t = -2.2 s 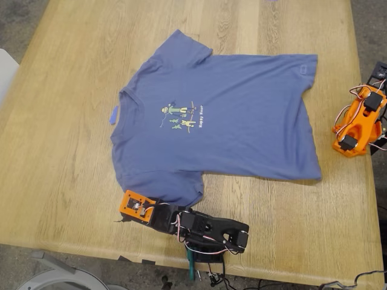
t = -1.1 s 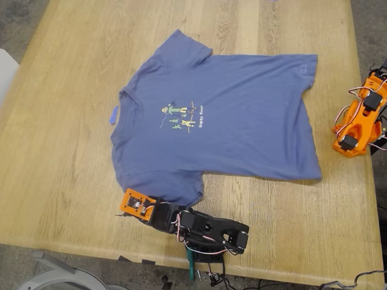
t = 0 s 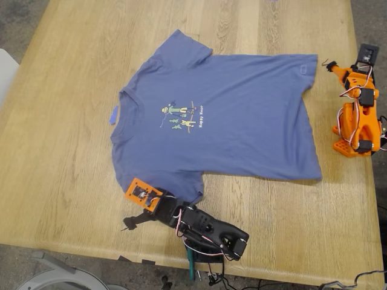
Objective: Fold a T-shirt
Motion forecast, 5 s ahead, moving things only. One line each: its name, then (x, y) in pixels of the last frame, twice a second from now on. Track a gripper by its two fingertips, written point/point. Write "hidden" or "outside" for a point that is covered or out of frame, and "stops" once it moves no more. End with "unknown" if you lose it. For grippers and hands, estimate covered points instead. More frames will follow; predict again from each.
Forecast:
left gripper: (125, 228)/(129, 197) (134, 223)/(140, 188) (130, 207)/(137, 167) (129, 182)/(139, 145) (124, 163)/(136, 131) (114, 161)/(127, 132) (104, 158)/(119, 133) (103, 159)/(120, 136) (108, 150)/(120, 136) (114, 145)/(121, 136) (120, 142)/(123, 137)
right gripper: (327, 64)/(339, 68) (311, 82)/(325, 79) (305, 98)/(317, 83) (290, 108)/(296, 88) (265, 120)/(266, 99) (254, 128)/(253, 107) (242, 137)/(239, 115) (241, 137)/(238, 116) (236, 137)/(234, 119) (238, 142)/(235, 123) (241, 149)/(238, 128)

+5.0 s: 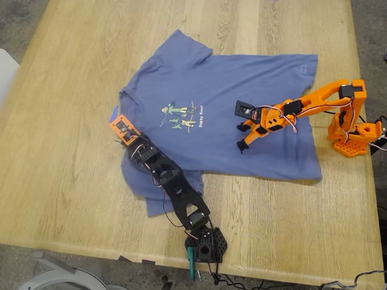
blue T-shirt: (210, 120) (211, 120) (213, 119) (213, 119) (216, 118) (221, 114) (228, 110) (237, 107) (245, 106) (249, 105) (250, 105)
left gripper: (120, 142)/(123, 137) (124, 140)/(128, 136) (133, 139)/(137, 134) (145, 135)/(150, 131) (161, 130)/(166, 127) (183, 125)/(188, 123) (209, 121)/(215, 122) (242, 124)/(247, 125) (272, 127)/(277, 130) (287, 129)/(291, 135) (283, 127)/(290, 139)
right gripper: (241, 149)/(238, 127) (236, 151)/(233, 130) (230, 149)/(229, 131) (223, 144)/(224, 134) (221, 140)/(221, 134) (222, 128)/(222, 123) (227, 115)/(227, 110) (238, 105)/(238, 100) (244, 96)/(245, 92) (248, 93)/(250, 89) (250, 93)/(251, 89)

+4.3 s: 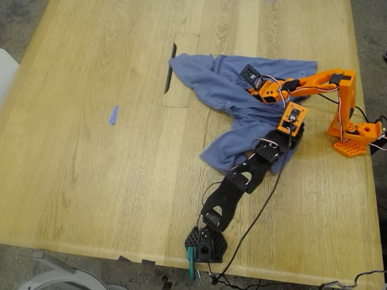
left gripper: (288, 129)/(292, 134) (284, 128)/(290, 138) (281, 126)/(289, 142) (279, 125)/(287, 145) (283, 122)/(288, 148) (290, 123)/(286, 149) (291, 129)/(283, 148) (284, 136)/(280, 147) (277, 137)/(275, 143) (267, 128)/(267, 133) (256, 115)/(258, 119)

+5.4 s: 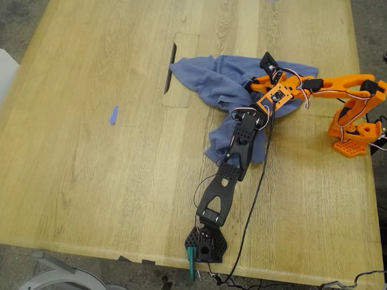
blue T-shirt: (244, 98) (242, 98) (242, 97) (242, 95) (245, 93) (249, 88) (264, 86) (278, 80) (285, 81) (291, 84) (297, 86)
left gripper: (252, 107)/(255, 111) (252, 100)/(257, 103) (250, 95)/(255, 98) (242, 86)/(249, 90) (237, 84)/(245, 88) (236, 83)/(246, 88) (243, 82)/(254, 89) (242, 79)/(257, 92) (246, 75)/(260, 90) (261, 77)/(275, 93) (276, 78)/(290, 97)
right gripper: (247, 86)/(249, 81) (253, 72)/(255, 66) (256, 65)/(259, 59) (263, 51)/(266, 45) (270, 43)/(274, 36) (280, 37)/(284, 29) (293, 35)/(298, 27) (314, 27)/(319, 19) (323, 28)/(327, 19) (328, 28)/(332, 20) (333, 29)/(337, 20)

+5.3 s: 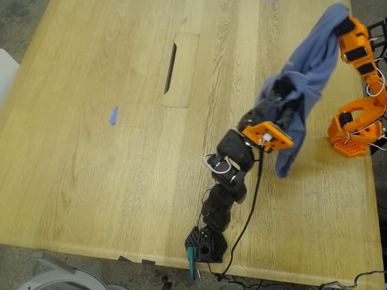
blue T-shirt: (301, 88) (311, 96) (313, 99) (306, 102) (284, 109) (266, 114) (255, 115) (247, 113) (241, 110) (234, 109) (228, 108)
left gripper: (285, 79)/(299, 98) (317, 95)/(328, 115) (320, 107)/(329, 122) (305, 111)/(314, 121) (268, 101)/(276, 109) (234, 98)/(244, 102) (213, 101)/(223, 103) (201, 98)/(210, 99) (190, 94)/(199, 95) (176, 93)/(186, 93) (165, 92)/(174, 91)
right gripper: (336, 29)/(340, 20) (338, 39)/(343, 30) (340, 43)/(345, 34) (334, 49)/(338, 40) (313, 55)/(316, 47) (291, 58)/(295, 50) (270, 56)/(273, 48) (251, 52)/(255, 45) (238, 47)/(241, 39) (227, 44)/(230, 37) (217, 43)/(220, 37)

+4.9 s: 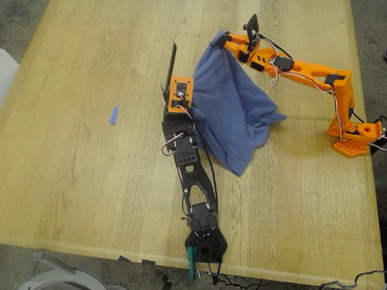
blue T-shirt: (229, 108) (225, 110) (223, 111) (224, 111) (224, 112) (230, 112) (232, 114) (234, 118) (236, 121) (236, 125) (238, 127)
left gripper: (165, 91)/(175, 91) (164, 95)/(173, 94) (162, 100)/(172, 98) (161, 107)/(171, 105) (160, 113)/(170, 111) (175, 120)/(184, 118) (197, 135)/(205, 135) (212, 146)/(219, 147) (225, 152)/(232, 155) (226, 150)/(247, 165) (229, 151)/(258, 175)
right gripper: (218, 42)/(221, 36) (214, 47)/(217, 40) (211, 49)/(214, 43) (212, 49)/(215, 43) (213, 48)/(216, 43) (224, 52)/(226, 47) (240, 64)/(240, 58) (250, 71)/(249, 65) (266, 82)/(264, 77) (271, 105)/(270, 98) (279, 120)/(278, 103)

